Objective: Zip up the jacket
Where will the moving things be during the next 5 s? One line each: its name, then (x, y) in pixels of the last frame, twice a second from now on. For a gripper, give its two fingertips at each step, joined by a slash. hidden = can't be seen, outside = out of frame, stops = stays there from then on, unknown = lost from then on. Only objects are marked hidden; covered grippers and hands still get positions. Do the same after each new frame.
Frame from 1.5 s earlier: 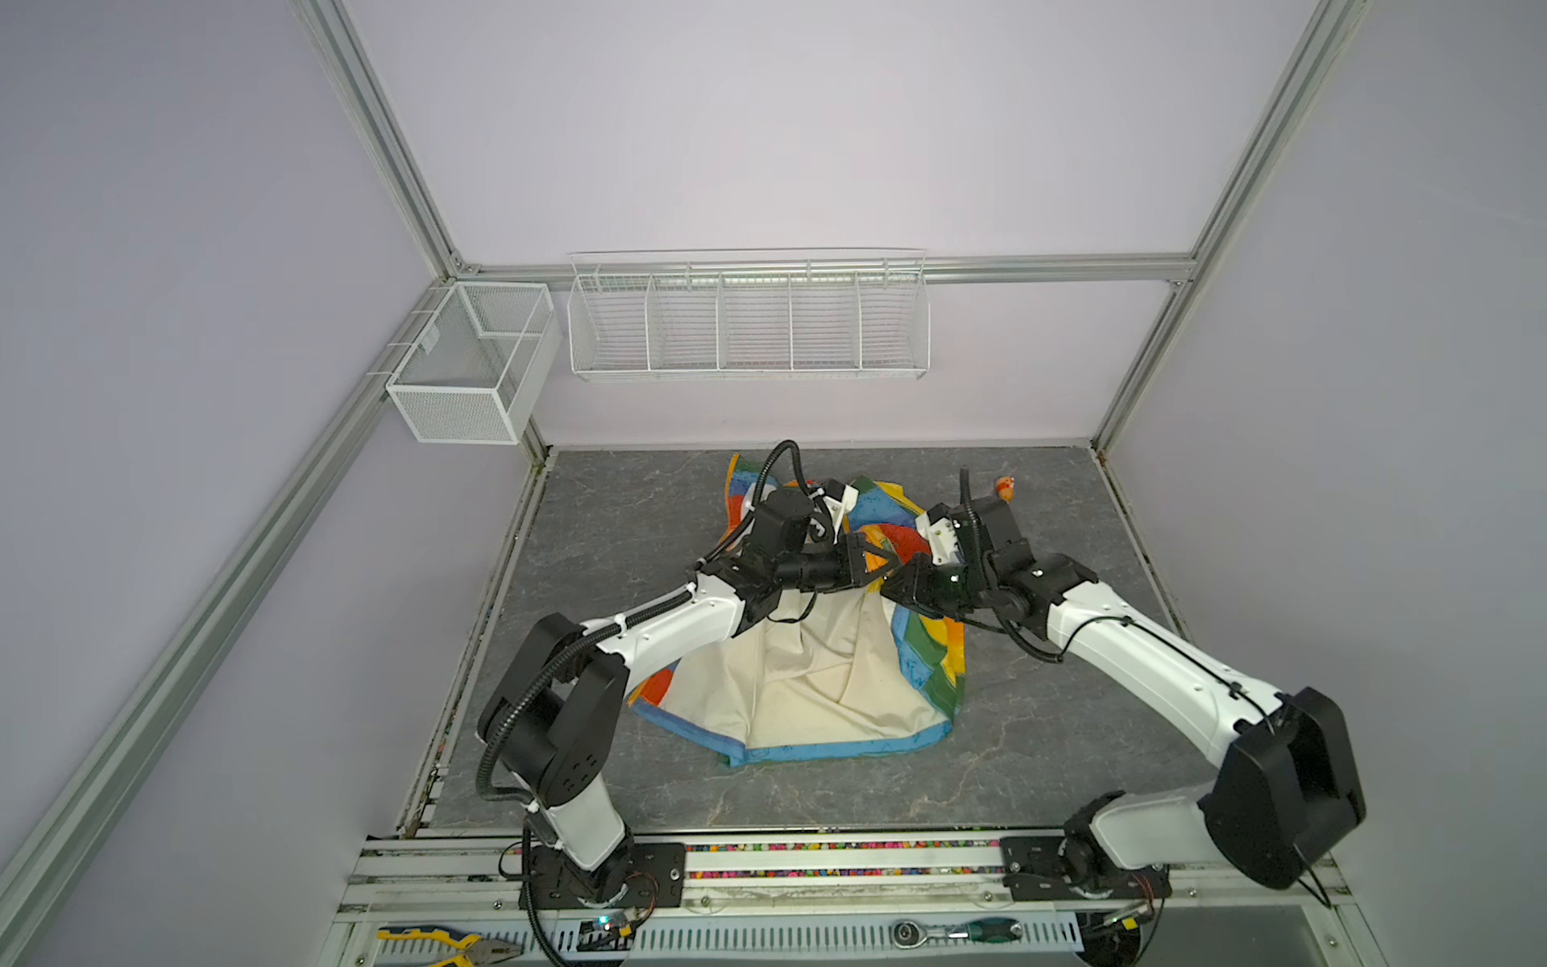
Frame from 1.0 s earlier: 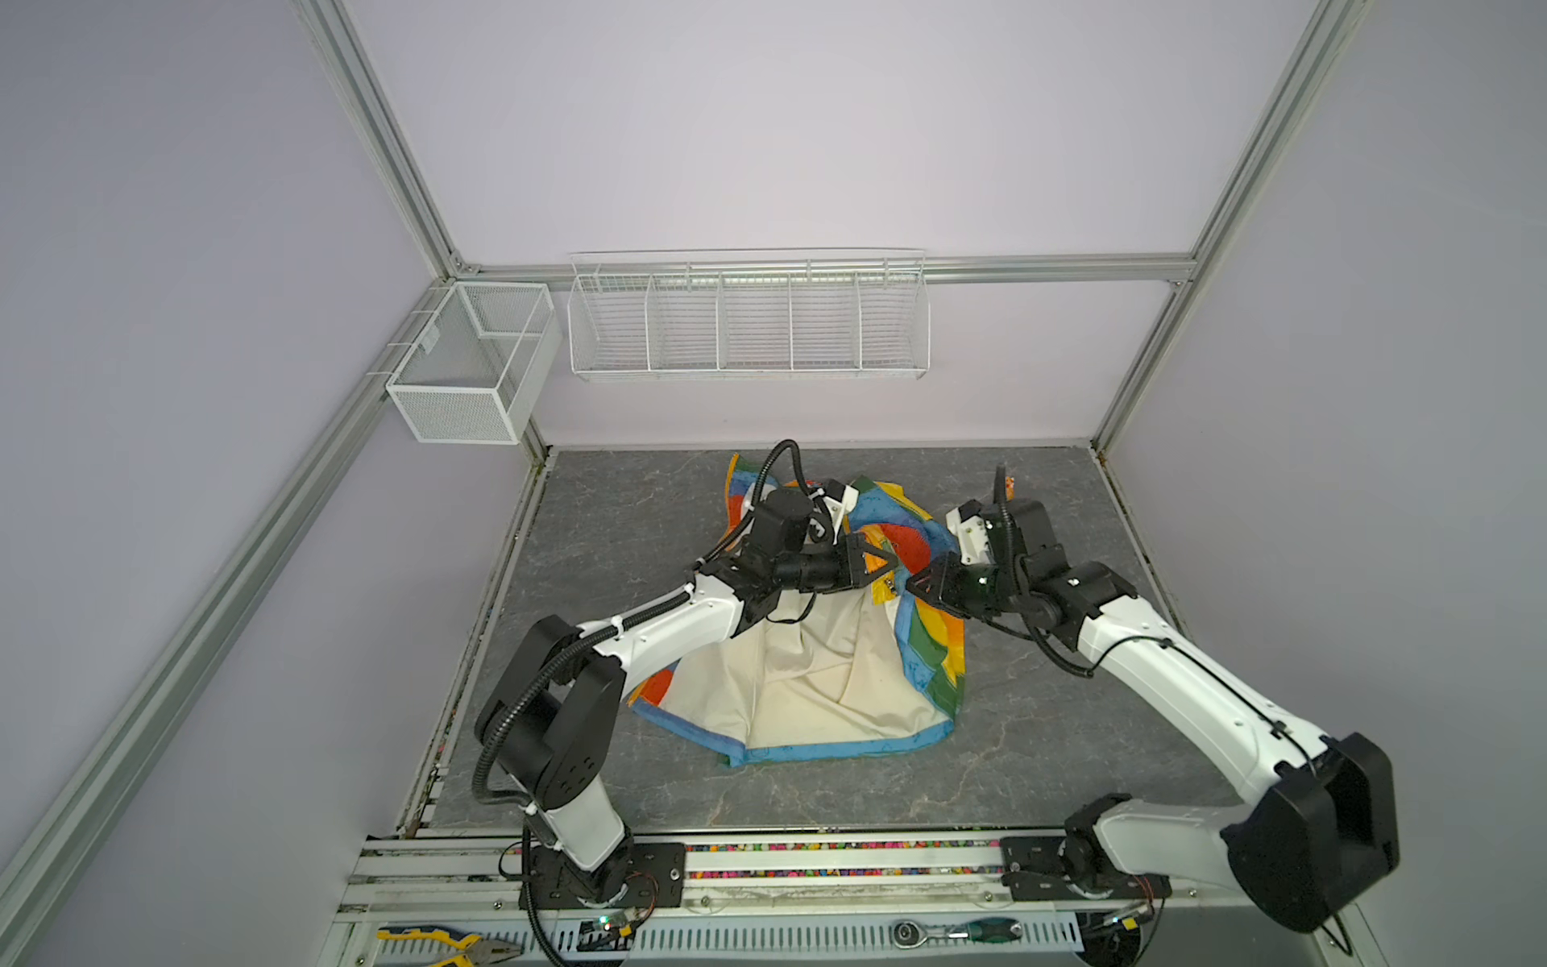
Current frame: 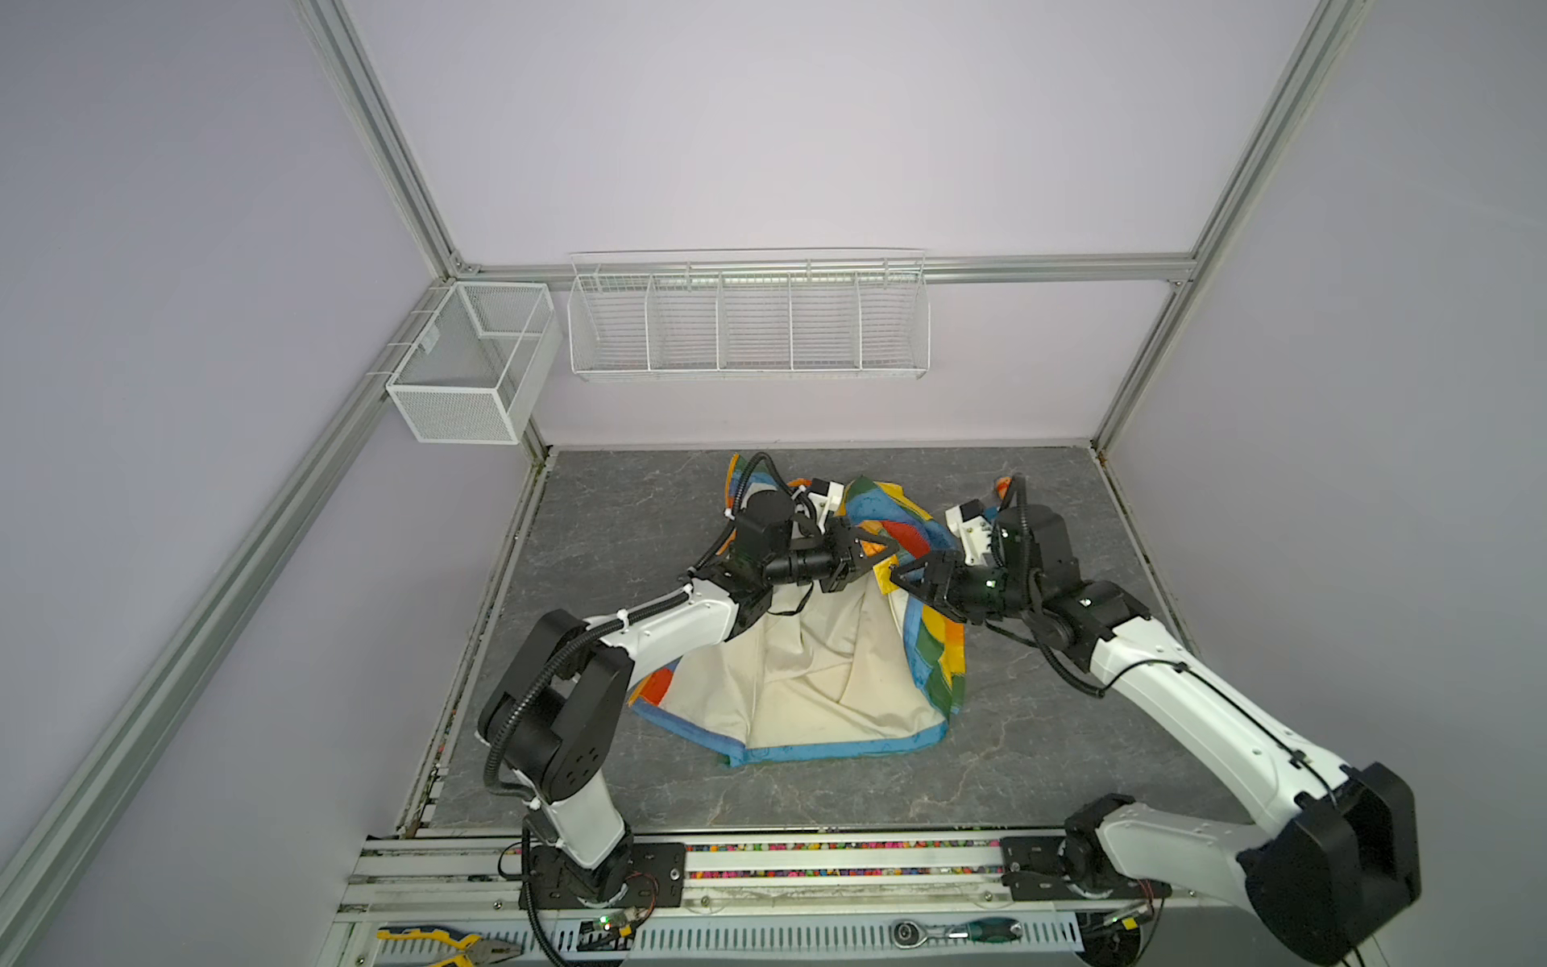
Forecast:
left gripper: (897, 542)/(897, 549) (895, 540)/(895, 547) (894, 539)/(894, 546) (894, 539)/(894, 546) (896, 541)/(896, 548) (896, 549)/(896, 556) (890, 573)/(890, 580) (885, 597)/(885, 604) (864, 639)/(864, 646) stops
right gripper: (890, 571)/(909, 592) (886, 567)/(905, 587) (882, 567)/(901, 585) (883, 570)/(901, 586) (888, 574)/(903, 591) (889, 587)/(906, 605) (902, 585)/(919, 606) (914, 583)/(931, 607) (914, 634)/(933, 650) (921, 657)/(935, 670) (960, 625)/(968, 635)

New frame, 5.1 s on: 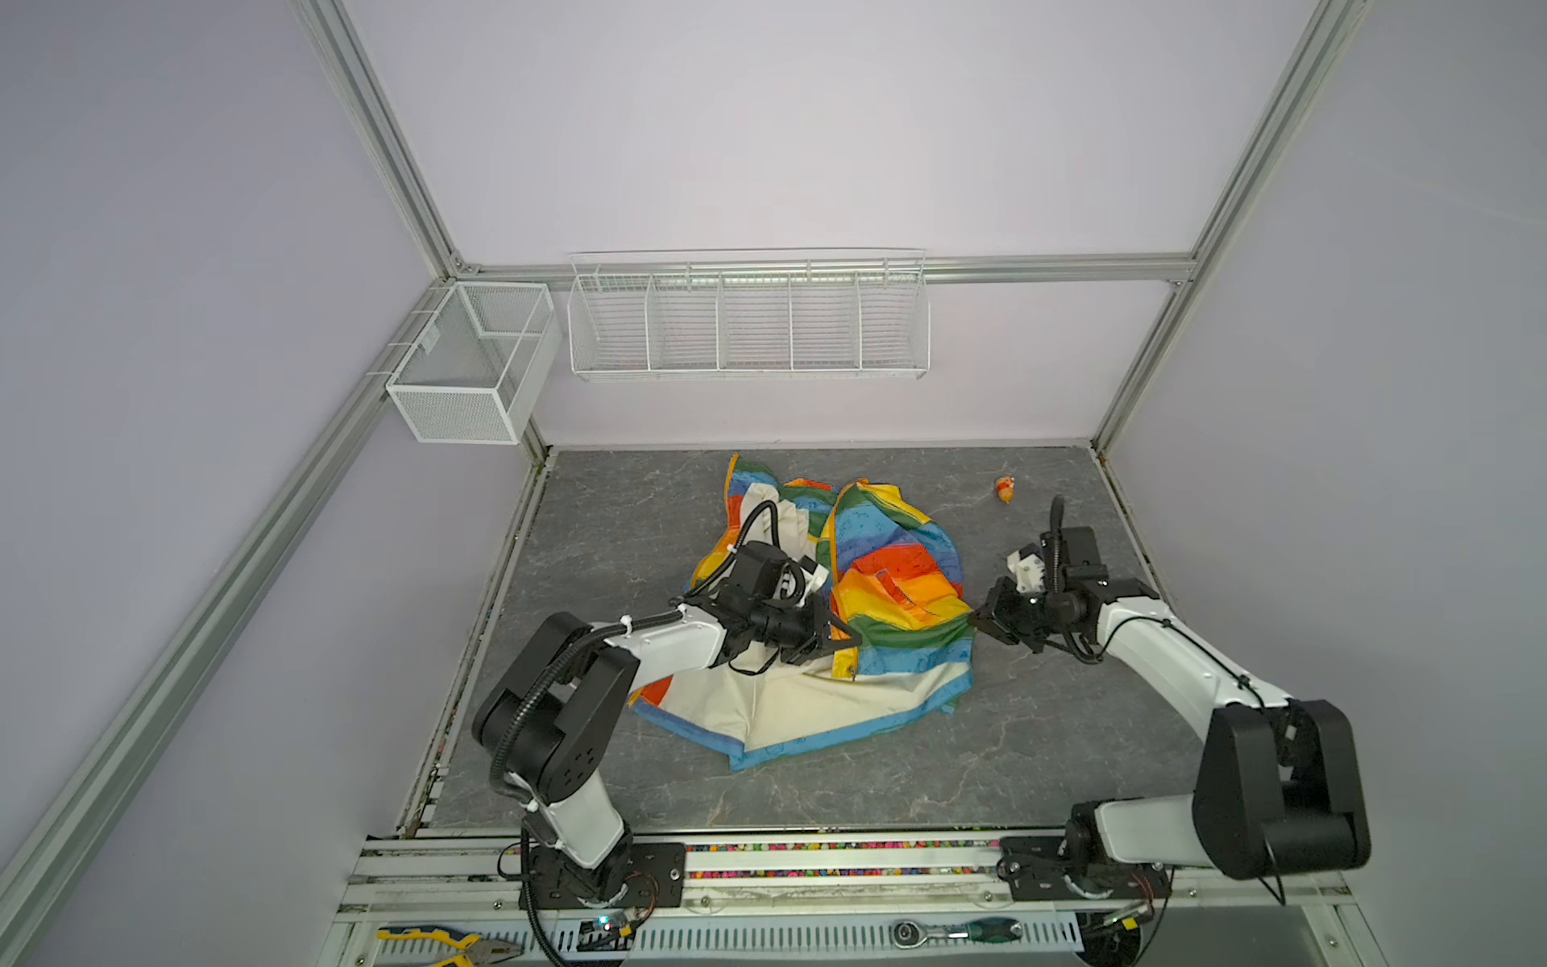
left gripper: (861, 638)/(861, 645) (868, 626)/(868, 633) (850, 620)/(850, 633) (771, 649)/(769, 664) (676, 686)/(672, 703) (667, 689)/(662, 702) (686, 663)/(684, 670) (777, 607)/(777, 614) (821, 655)/(818, 664) (843, 694)/(838, 705) (780, 694)/(773, 710)
right gripper: (969, 616)/(976, 626) (991, 621)/(998, 629) (991, 611)/(1008, 635) (941, 608)/(958, 633) (878, 607)/(893, 629) (856, 605)/(870, 627) (854, 601)/(869, 622) (848, 606)/(862, 624) (845, 600)/(860, 615) (843, 597)/(857, 609) (839, 610)/(854, 622)

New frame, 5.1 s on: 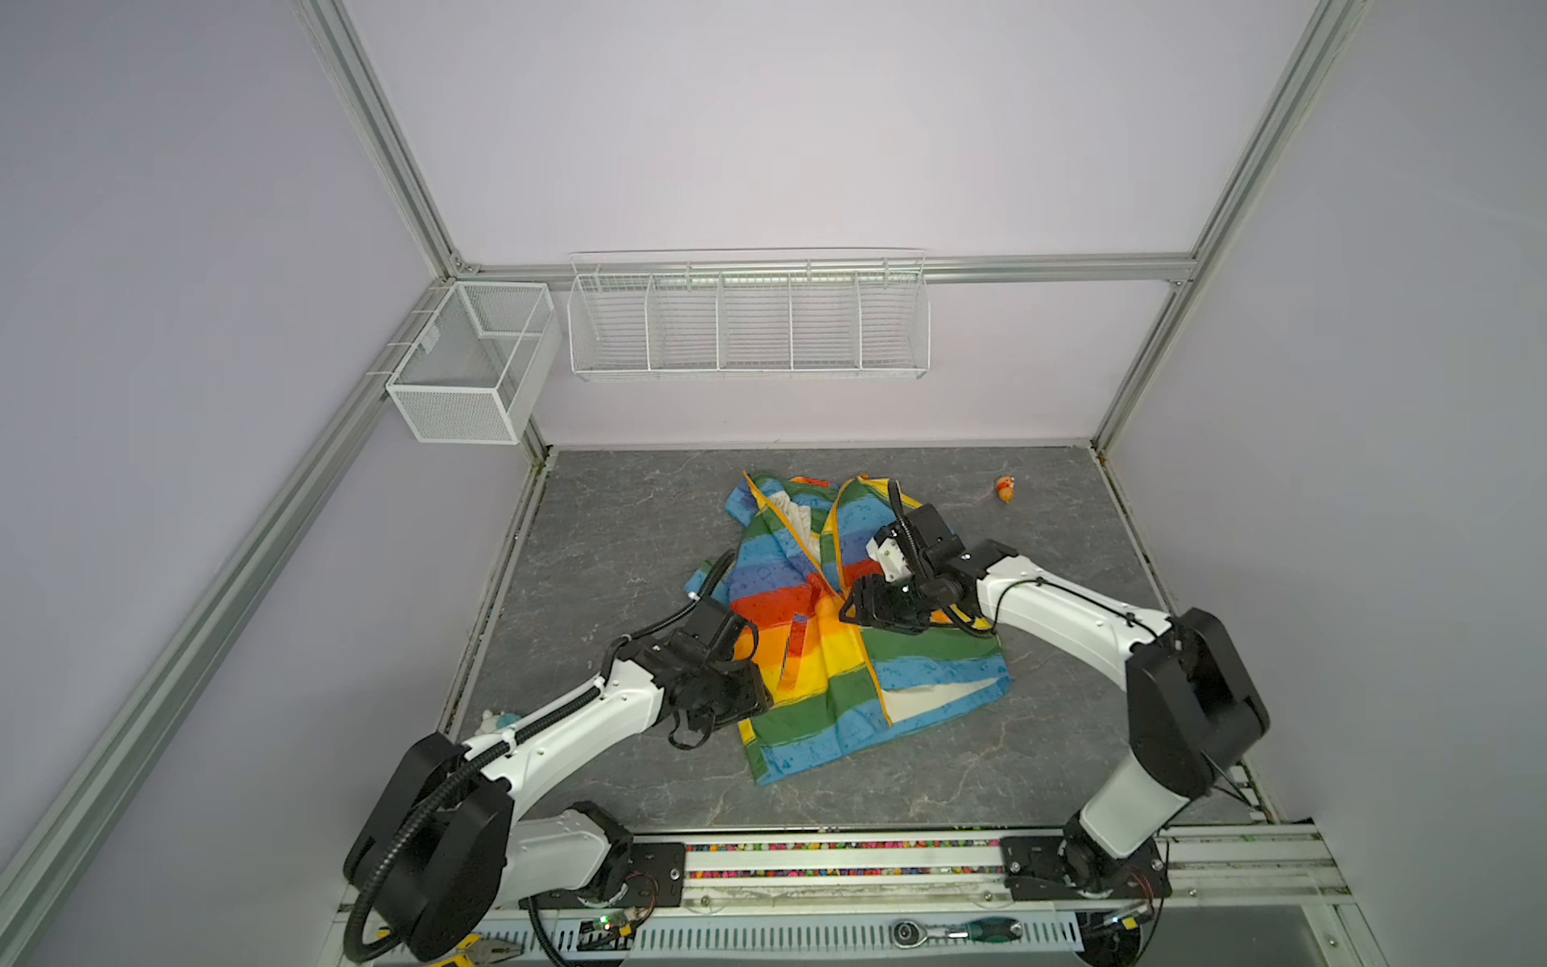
left gripper: (771, 694)/(764, 711) (746, 713)/(739, 726) (720, 695)/(712, 709) (781, 688)/(775, 707) (824, 702)/(817, 718) (813, 697)/(806, 709) (756, 687)/(748, 699) (743, 660)/(734, 685) (735, 610)/(730, 650) (736, 593)/(735, 635) (741, 625)/(737, 660)
right gripper: (839, 612)/(853, 624) (860, 665)/(872, 677) (858, 667)/(870, 679) (858, 667)/(870, 679) (858, 667)/(870, 679) (858, 667)/(870, 679) (860, 662)/(873, 676) (873, 628)/(886, 653) (898, 567)/(907, 607) (878, 563)/(894, 597) (818, 615)/(838, 633)

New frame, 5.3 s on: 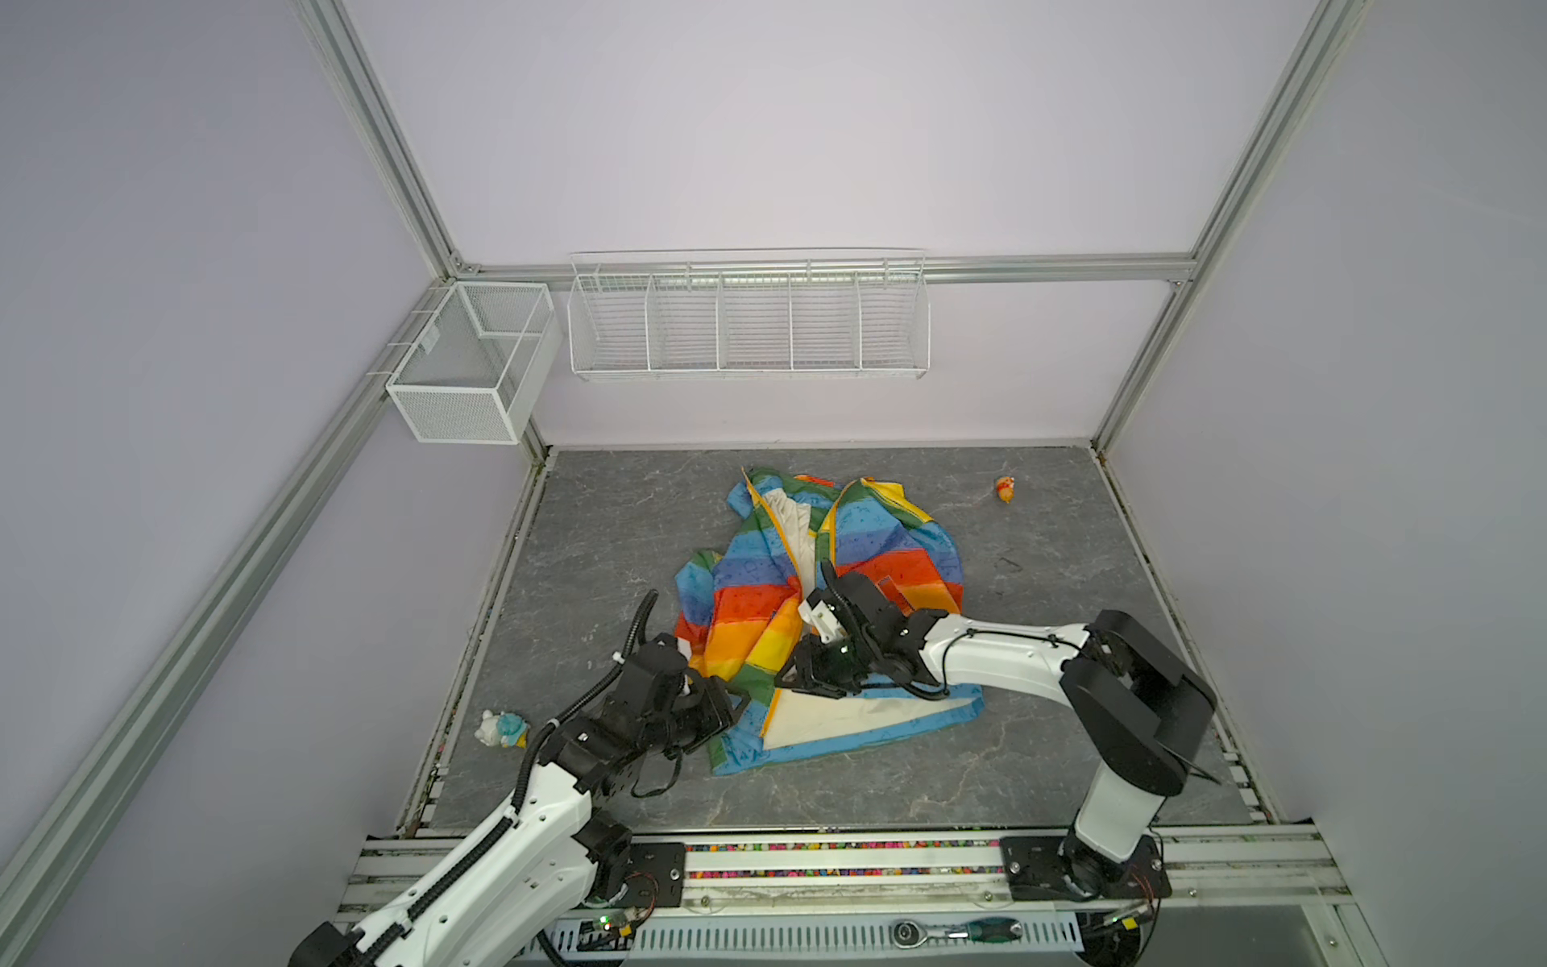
right gripper: (776, 679)/(793, 691) (759, 696)/(778, 708) (761, 704)/(780, 716) (759, 704)/(779, 716) (757, 700)/(776, 712) (755, 697)/(774, 709) (756, 693)/(775, 707) (754, 687)/(771, 699) stops

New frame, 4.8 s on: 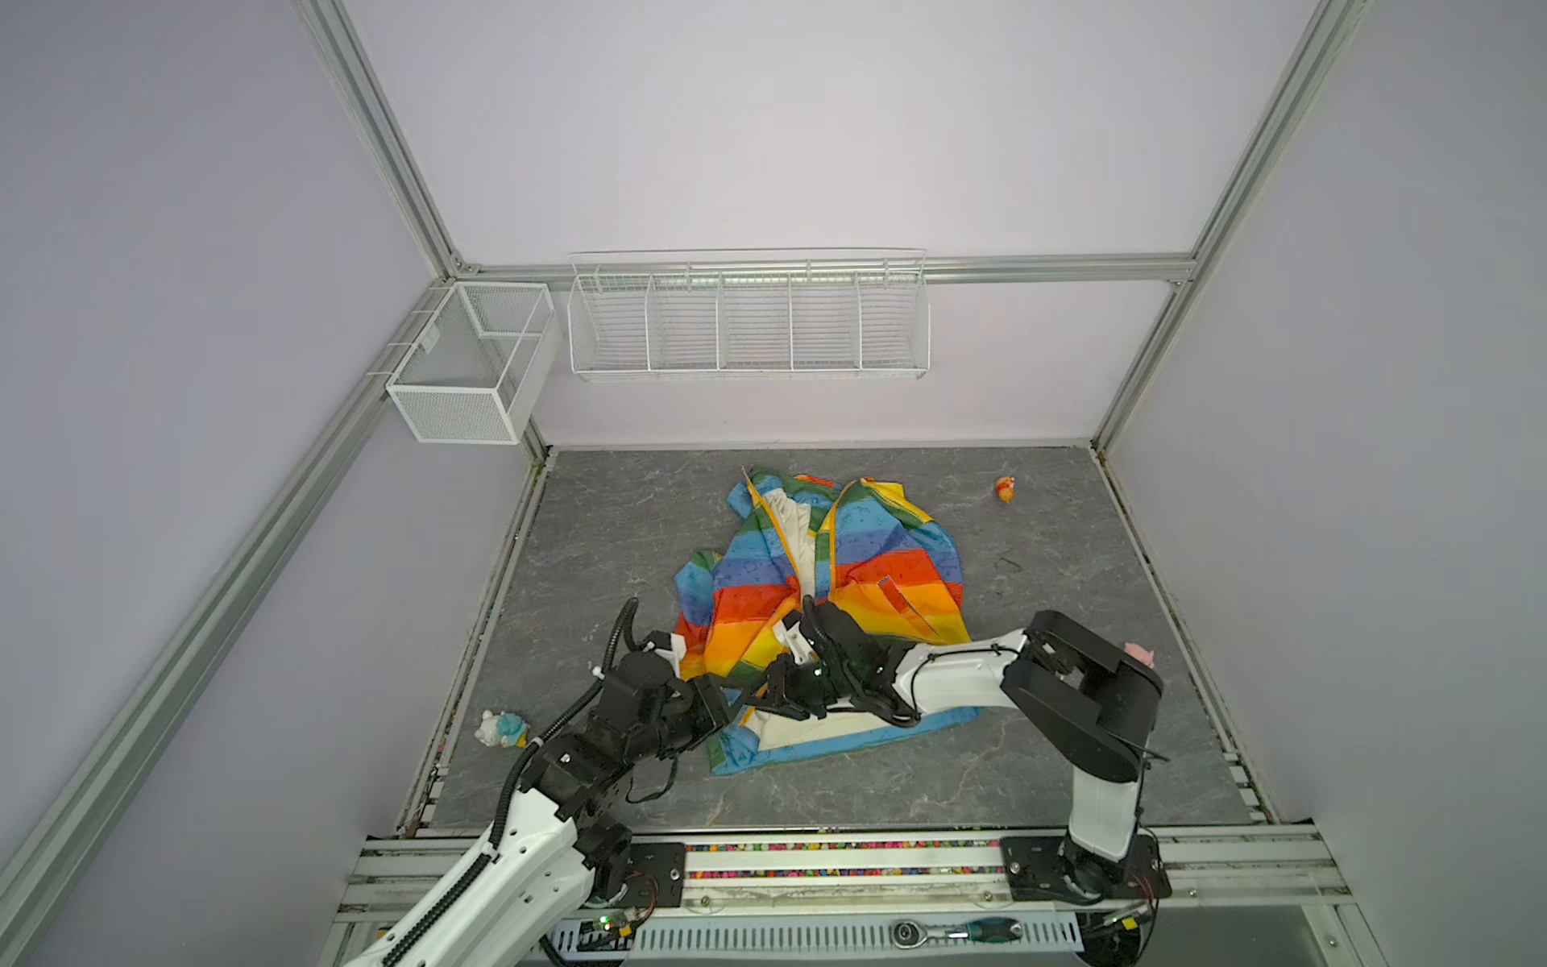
left gripper: (740, 687)/(728, 720) (757, 689)/(735, 728) (777, 671)/(758, 706) (787, 636)/(771, 674) (790, 624)/(774, 663) (792, 632)/(776, 669) (795, 642)/(779, 671) (797, 651)/(784, 675) (801, 666)/(789, 685) (806, 682)/(797, 695) (807, 682)/(800, 694)
right gripper: (742, 699)/(757, 708) (757, 679)/(766, 687) (759, 619)/(767, 628) (770, 593)/(777, 602) (783, 605)/(790, 614) (787, 623)/(795, 630) (790, 630)/(797, 637) (796, 638)/(803, 645) (803, 651)/(810, 658) (807, 664)/(815, 672) (807, 667)/(815, 674)

